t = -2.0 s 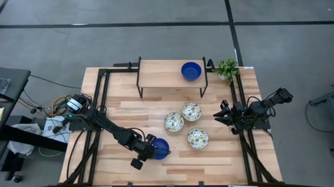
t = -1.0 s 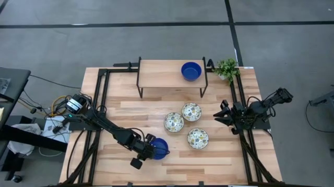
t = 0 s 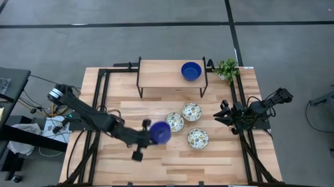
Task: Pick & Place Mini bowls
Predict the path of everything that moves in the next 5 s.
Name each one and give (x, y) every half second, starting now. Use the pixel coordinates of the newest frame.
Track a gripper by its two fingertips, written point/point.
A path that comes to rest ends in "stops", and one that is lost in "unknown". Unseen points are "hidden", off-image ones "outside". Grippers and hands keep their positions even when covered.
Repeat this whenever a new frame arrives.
blue bowl: (160, 132) (166, 99) (167, 88) (166, 84) (165, 81) (164, 77) (164, 60) (164, 57) (166, 63) (183, 67) (189, 64)
robot's left gripper: (158, 144)/(158, 144) (166, 111)/(166, 111) (167, 101)/(167, 101) (166, 94)/(166, 94) (166, 94)/(166, 94) (166, 91)/(166, 91) (166, 70)/(166, 71) (162, 64)/(162, 64) (167, 74)/(167, 74) (183, 77)/(183, 77) (188, 76)/(187, 76)

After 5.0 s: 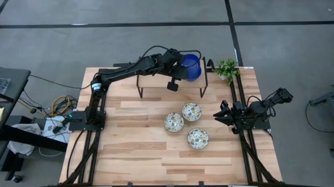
robot's left gripper: (188, 76)/(187, 76) (188, 76)/(188, 77) (189, 76)/(189, 77) (191, 75)/(190, 75) (189, 77)/(189, 78) (191, 74)/(190, 77) (192, 71)/(191, 75) (175, 86)/(176, 91) (155, 108)/(156, 111) (151, 108)/(152, 111) (142, 101)/(143, 104)
robot's right gripper: (215, 119)/(213, 116) (215, 119)/(213, 116) (215, 119)/(213, 116) (215, 119)/(213, 116) (215, 119)/(213, 116) (215, 119)/(213, 116) (215, 119)/(213, 116) (215, 119)/(214, 116) (216, 117)/(215, 115) (218, 111)/(217, 110) (210, 111)/(210, 110)

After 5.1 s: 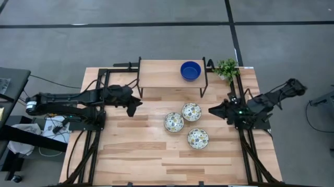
white floral patterned bowl: (192, 112) (192, 112) (192, 112) (192, 112) (192, 112) (192, 112) (192, 112) (192, 112) (192, 112) (190, 110) (183, 106)
robot's left gripper: (141, 101)/(142, 103) (141, 100)/(142, 103) (141, 100)/(142, 102) (141, 100)/(142, 102) (141, 100)/(142, 102) (141, 100)/(142, 103) (141, 100)/(142, 103) (141, 100)/(142, 103) (141, 100)/(142, 103) (142, 100)/(142, 103) (145, 95)/(146, 99)
robot's right gripper: (208, 111)/(208, 110) (204, 112)/(206, 112) (202, 111)/(205, 111) (200, 111)/(205, 110) (199, 110)/(204, 109) (198, 109)/(204, 108) (196, 111)/(202, 110) (197, 112)/(202, 111) (198, 111)/(200, 111) (197, 108)/(197, 108) (188, 106)/(188, 106)

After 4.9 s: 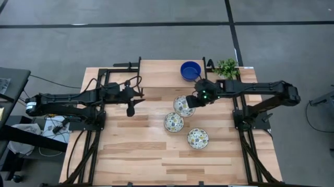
white floral patterned bowl: (184, 106) (174, 104) (163, 97) (163, 88) (164, 80) (166, 85) (168, 98) (166, 111) (168, 112) (166, 114) (165, 117)
robot's left gripper: (145, 96)/(145, 99) (146, 94)/(146, 98) (146, 93)/(146, 97) (146, 93)/(146, 97) (146, 83)/(147, 87) (151, 92)/(152, 95) (154, 101)/(154, 103) (156, 111)/(156, 113) (156, 116)/(155, 118) (156, 116)/(155, 119) (157, 119)/(156, 122)
robot's right gripper: (189, 106)/(189, 106) (178, 104)/(178, 104) (170, 95)/(170, 95) (170, 76)/(170, 76) (171, 74)/(171, 74) (172, 82)/(172, 82) (176, 98)/(176, 98) (173, 108)/(173, 108) (174, 109)/(174, 109) (173, 110)/(173, 110) (171, 114)/(171, 114)

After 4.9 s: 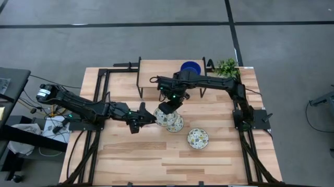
white floral patterned bowl: (165, 116) (165, 118) (165, 121) (163, 122) (162, 121) (162, 120) (162, 119) (161, 117) (160, 111) (158, 101) (160, 76)
robot's left gripper: (157, 119)/(156, 121) (158, 120)/(157, 123) (159, 123)/(158, 125) (158, 127)/(158, 127) (158, 126)/(158, 127) (158, 125)/(158, 126) (158, 125)/(158, 125) (158, 124)/(158, 124) (157, 120)/(157, 120) (156, 109)/(156, 109) (159, 86)/(159, 86)
robot's right gripper: (171, 113)/(171, 113) (171, 115)/(171, 115) (172, 116)/(172, 116) (169, 117)/(169, 117) (167, 118)/(168, 117) (166, 116)/(168, 115) (166, 116)/(170, 114) (168, 113)/(171, 111) (173, 110)/(176, 108) (181, 96)/(184, 92) (187, 86)/(190, 82)

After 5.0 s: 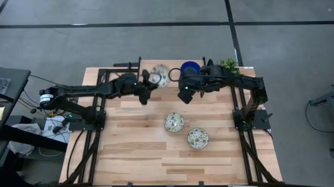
white floral patterned bowl: (160, 76) (161, 65) (160, 66) (160, 66) (160, 67) (160, 67) (160, 68) stops
robot's left gripper: (159, 86)/(159, 86) (160, 74)/(160, 74) (159, 73)/(159, 73) (158, 75)/(158, 75) (158, 76)/(158, 76) (159, 78)/(159, 78) (159, 79)/(159, 79) stops
robot's right gripper: (187, 86)/(190, 82) (193, 89)/(196, 86) (198, 93)/(200, 90) (200, 92)/(203, 89) (206, 90)/(209, 87) (202, 100)/(204, 97) stops

